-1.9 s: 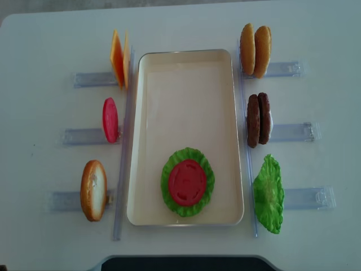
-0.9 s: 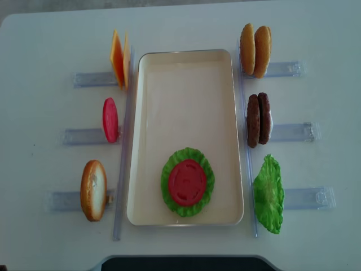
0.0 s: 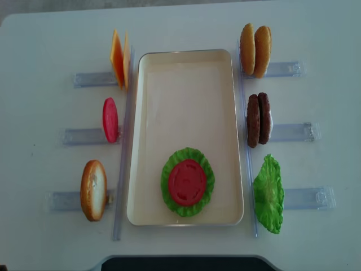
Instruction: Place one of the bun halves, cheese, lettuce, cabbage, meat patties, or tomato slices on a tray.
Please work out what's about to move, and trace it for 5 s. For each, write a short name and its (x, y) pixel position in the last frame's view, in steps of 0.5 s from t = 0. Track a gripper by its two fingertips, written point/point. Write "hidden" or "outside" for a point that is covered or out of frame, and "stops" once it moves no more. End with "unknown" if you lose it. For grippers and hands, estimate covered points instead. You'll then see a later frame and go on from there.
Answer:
black robot gripper: outside outside outside outside (326, 139)/(360, 137) (277, 127)/(321, 119) (251, 117)/(297, 106) (250, 110)/(293, 107) (237, 121)/(277, 117) (225, 125)/(263, 118) (225, 110)/(264, 101)

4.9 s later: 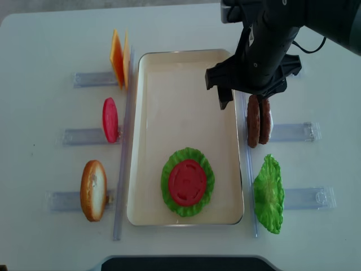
black robot gripper: (223, 109)/(262, 100) (233, 113)/(269, 106) (234, 117)/(270, 109) (234, 119)/(269, 111) (233, 120)/(269, 112) (233, 121)/(268, 112) (228, 124)/(263, 114) (225, 122)/(260, 113) stops

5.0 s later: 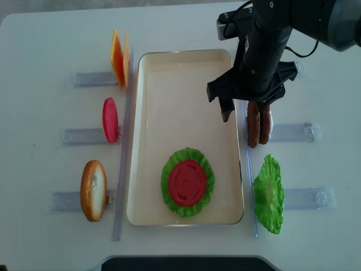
black robot gripper: (225, 121)/(260, 112) (224, 123)/(259, 113) (225, 124)/(259, 115) (228, 125)/(261, 115) (232, 124)/(262, 114) (232, 123)/(259, 115) (231, 122)/(256, 116) (238, 120)/(263, 112) (239, 122)/(265, 112) (240, 124)/(267, 112) (238, 117)/(263, 103)

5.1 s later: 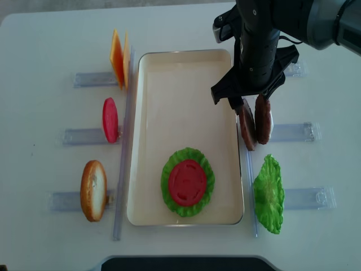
brown meat patty: (247, 124) (247, 124) (247, 125) (252, 124) (251, 113) (249, 96) (250, 84) (267, 98) (283, 129) (249, 147) (209, 143)
black robot gripper: (238, 115)/(263, 101) (231, 122)/(258, 109) (231, 128)/(257, 115) (243, 124)/(258, 118) (245, 111)/(256, 107) (244, 94)/(254, 90) (245, 82)/(255, 78) (264, 94)/(273, 92) (282, 126)/(291, 126) (249, 144)/(256, 140) (216, 136)/(214, 132)

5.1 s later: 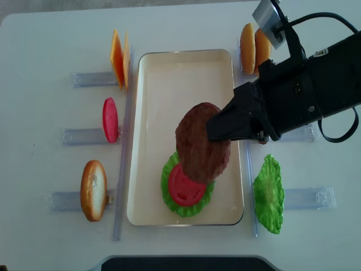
brown meat patty: (203, 143) (204, 140) (215, 145) (207, 154) (193, 169) (190, 174) (189, 177) (188, 178) (188, 179) (191, 181) (194, 185)
black robot gripper: (211, 134)/(207, 130) (212, 134)/(208, 130) (221, 141)/(219, 138) (212, 150)/(211, 146) (198, 166)/(195, 161) (195, 171)/(193, 166) (194, 174)/(192, 169) (193, 175)/(191, 170) (194, 176)/(190, 170) (201, 182)/(186, 169) (210, 185)/(187, 172)

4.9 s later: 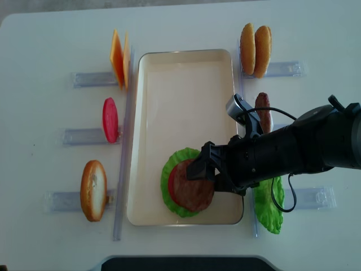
black robot gripper: (209, 186)/(187, 173) (215, 179)/(190, 169) (221, 167)/(192, 161) (229, 104)/(223, 105) (289, 68)/(318, 63) outside outside outside outside outside outside

